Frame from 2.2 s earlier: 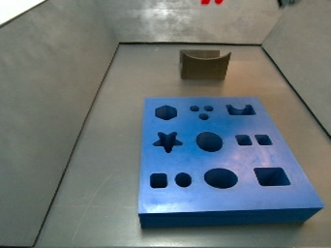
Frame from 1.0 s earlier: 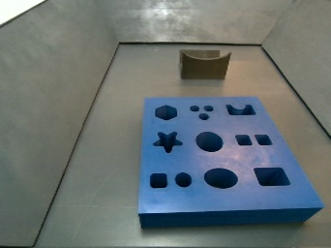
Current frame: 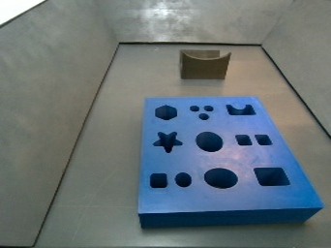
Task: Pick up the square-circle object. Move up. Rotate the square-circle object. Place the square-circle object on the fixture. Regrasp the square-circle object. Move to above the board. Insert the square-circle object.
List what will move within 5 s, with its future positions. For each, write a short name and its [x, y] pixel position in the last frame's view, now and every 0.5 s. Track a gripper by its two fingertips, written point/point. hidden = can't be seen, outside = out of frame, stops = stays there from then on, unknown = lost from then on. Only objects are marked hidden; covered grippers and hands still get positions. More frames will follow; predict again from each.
red square-circle peg: hidden hidden [165, 3] [170, 9] [172, 22] [170, 36] [163, 48] [154, 63] [145, 84] [144, 105] [150, 115]
gripper: outside outside outside outside [193, 9]/[155, 11] [189, 27]/[151, 34] [183, 31]/[144, 44] [175, 50]/[136, 62] [164, 80]/[126, 90] [166, 96]/[128, 107] [173, 106]/[135, 116]

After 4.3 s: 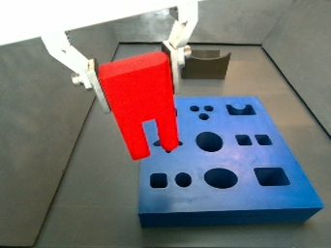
red square-circle peg: [142, 101] [148, 111] [154, 120] [159, 132] [163, 139] [165, 141] [164, 143] [164, 148] [165, 149] [165, 151] [166, 152]
gripper: [163, 92]/[124, 103] [174, 103]/[136, 113] [174, 111]/[138, 120] [177, 123]/[142, 131] [182, 129]/[149, 137] [181, 131]/[149, 139] [180, 134]/[148, 141] [182, 138]/[149, 145] [182, 141]/[150, 148] [182, 143]/[151, 148] [181, 144]/[150, 149]

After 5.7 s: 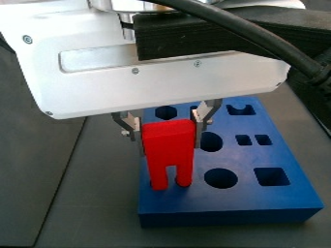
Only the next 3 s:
red square-circle peg: [169, 152] [169, 152] [170, 150] [170, 149] [167, 149] [159, 153] [159, 154]
blue board with shaped holes: [218, 158] [218, 158] [218, 158] [218, 158] [217, 159] [210, 158] [210, 157]
gripper: [185, 144]/[154, 149] [185, 143]/[154, 148] [186, 141]/[155, 146] [185, 139]/[155, 143] [181, 138]/[152, 140] [173, 144]/[145, 145] [174, 144]/[147, 145]

